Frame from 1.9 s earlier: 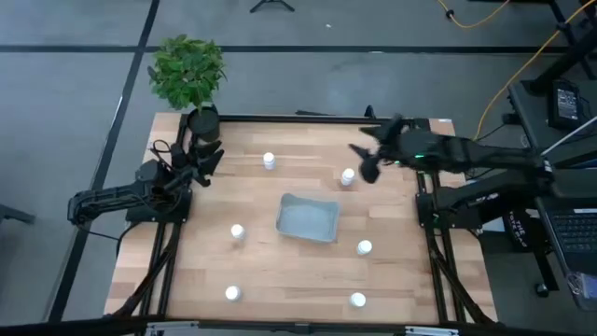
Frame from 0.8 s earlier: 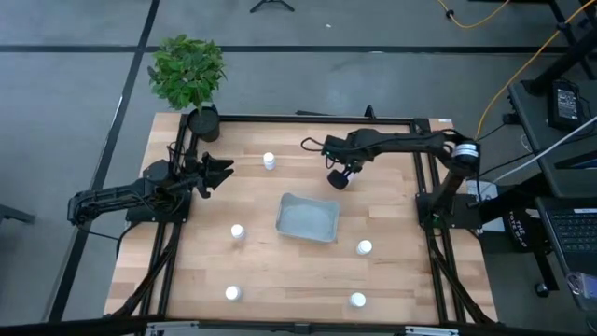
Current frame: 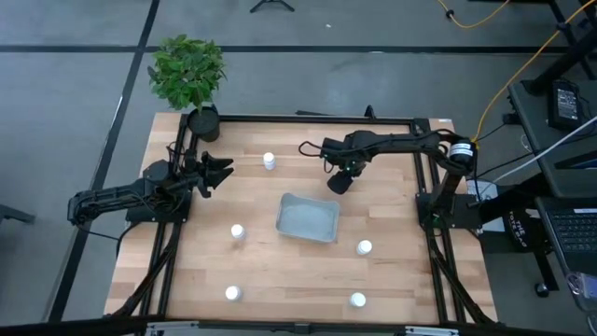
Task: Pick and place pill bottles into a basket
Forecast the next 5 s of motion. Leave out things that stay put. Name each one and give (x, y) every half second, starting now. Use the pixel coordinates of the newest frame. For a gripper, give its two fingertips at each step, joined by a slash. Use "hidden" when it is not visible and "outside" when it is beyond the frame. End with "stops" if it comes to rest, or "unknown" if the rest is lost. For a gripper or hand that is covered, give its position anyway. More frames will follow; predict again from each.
white pill bottle: hidden (313, 175) hidden hidden hidden hidden hidden hidden hidden hidden (335, 217)
robot's right gripper: (344, 181)/(349, 175) (324, 179)/(328, 172) (330, 207)/(334, 199) (332, 223)/(336, 215) (328, 224)/(332, 217) (324, 216)/(328, 209) (325, 215)/(329, 208) (332, 217)/(336, 209) (340, 225)/(343, 216) (338, 226)/(342, 214) (327, 215)/(334, 200)

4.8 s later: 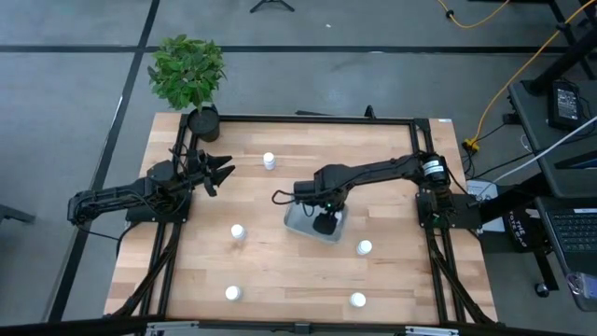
white pill bottle: (269, 161) (269, 161) (269, 161) (269, 161) hidden hidden (301, 167) (309, 193) hidden hidden hidden
robot's left gripper: (233, 158)/(236, 167) (234, 163)/(233, 172) (258, 146)/(264, 162) (261, 140)/(272, 154) (268, 153)/(277, 167) (269, 159)/(273, 165) (296, 161)/(298, 168) (309, 188)/(308, 198) (302, 205)/(302, 214) (299, 197)/(300, 207) (296, 188)/(299, 207)
robot's right gripper: (330, 222)/(337, 207) (323, 163)/(334, 147) (369, 137)/(385, 125) (368, 148)/(382, 133) (372, 146)/(385, 131) (371, 147)/(384, 132) (371, 147)/(384, 132) (369, 149)/(381, 132) (367, 152)/(378, 134) (367, 155)/(376, 138) (367, 157)/(376, 139)

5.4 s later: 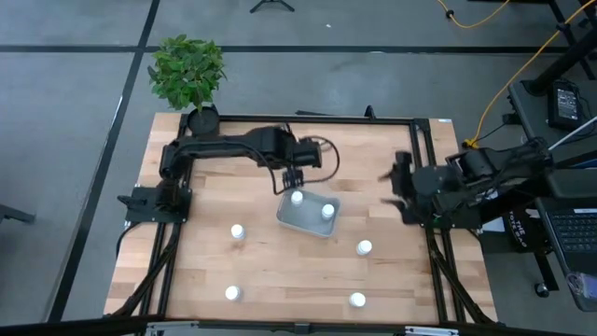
white pill bottle: (364, 247) (364, 247) (364, 247) (364, 247) hidden hidden hidden (312, 207) hidden hidden hidden
robot's left gripper: (289, 143)/(295, 164) (272, 128)/(282, 149) (278, 141)/(284, 164) (280, 141)/(286, 164) (280, 141)/(286, 164) (281, 142)/(286, 165) (278, 134)/(283, 156) (242, 98)/(259, 120) (235, 97)/(253, 118) stops
robot's right gripper: (381, 203)/(378, 183) (362, 238)/(367, 220) (355, 248)/(373, 233) (353, 250)/(372, 235) (357, 255)/(372, 242) (362, 257)/(370, 250) (359, 249)/(365, 241) (328, 224)/(332, 215) (321, 220)/(324, 211) (316, 213)/(317, 204) (319, 212)/(320, 203)

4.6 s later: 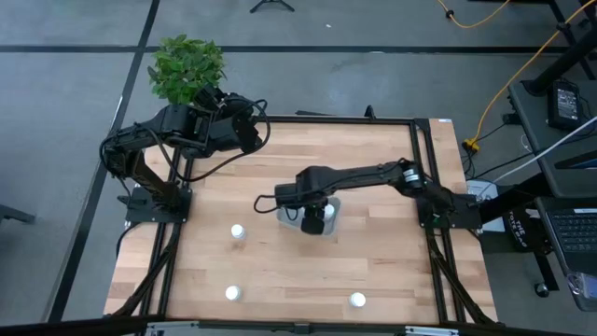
robot's left gripper: (235, 95)/(254, 115) (235, 95)/(254, 116) (235, 95)/(254, 116) (235, 95)/(254, 115) (235, 95)/(254, 115) (235, 95)/(254, 116) (235, 95)/(254, 116) (236, 95)/(255, 115) (236, 94)/(255, 115) (236, 94)/(255, 115) (243, 130)/(255, 153)
robot's right gripper: (316, 212)/(318, 204) (320, 211)/(320, 203) (320, 208)/(321, 199) (321, 210)/(322, 201) (322, 210)/(322, 200) (322, 210)/(322, 200) (322, 209)/(321, 200) (322, 209)/(321, 200) (322, 209)/(320, 197) (313, 208)/(311, 194) (334, 156)/(343, 141)

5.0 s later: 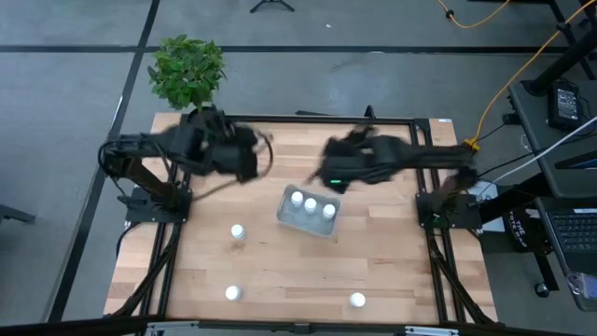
robot's left gripper: (243, 130)/(255, 153) (219, 187)/(225, 209) (234, 214)/(243, 234) (236, 214)/(249, 232) (227, 223)/(242, 238) (232, 223)/(246, 239) (229, 218)/(245, 231) (219, 217)/(240, 219) (223, 196)/(244, 202) (235, 205)/(226, 225) (238, 248)/(228, 270)
robot's right gripper: (334, 156)/(343, 141) (378, 151)/(391, 140) (369, 156)/(379, 142) (382, 148)/(393, 133) (383, 150)/(393, 135) (382, 149)/(392, 135) (375, 157)/(384, 142) (372, 160)/(380, 144) (372, 161)/(379, 145) (370, 157)/(377, 141) (366, 156)/(375, 141)

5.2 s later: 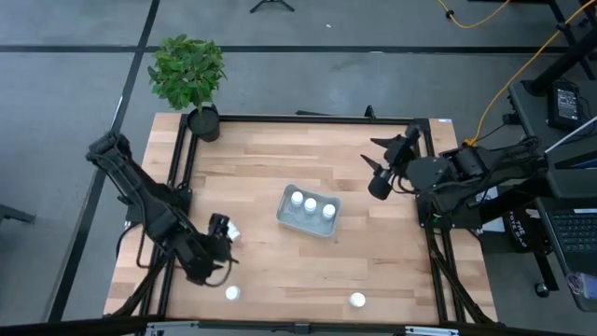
white pill bottle: (229, 229) (229, 229) (230, 230) (229, 232) hidden hidden hidden (238, 225) (241, 226) (249, 222) (266, 213)
robot's left gripper: (233, 244)/(224, 266) (221, 238)/(208, 256) (231, 228)/(222, 246) (239, 231)/(227, 248) (244, 232)/(227, 245) (243, 225)/(228, 237) (240, 222)/(226, 234) (242, 218)/(234, 227) (246, 223)/(238, 232) (249, 221)/(244, 229) (275, 201)/(273, 211)
robot's right gripper: (361, 156)/(370, 141) (342, 162)/(352, 147) (334, 164)/(344, 149) (334, 167)/(343, 152) (335, 173)/(344, 157) stops

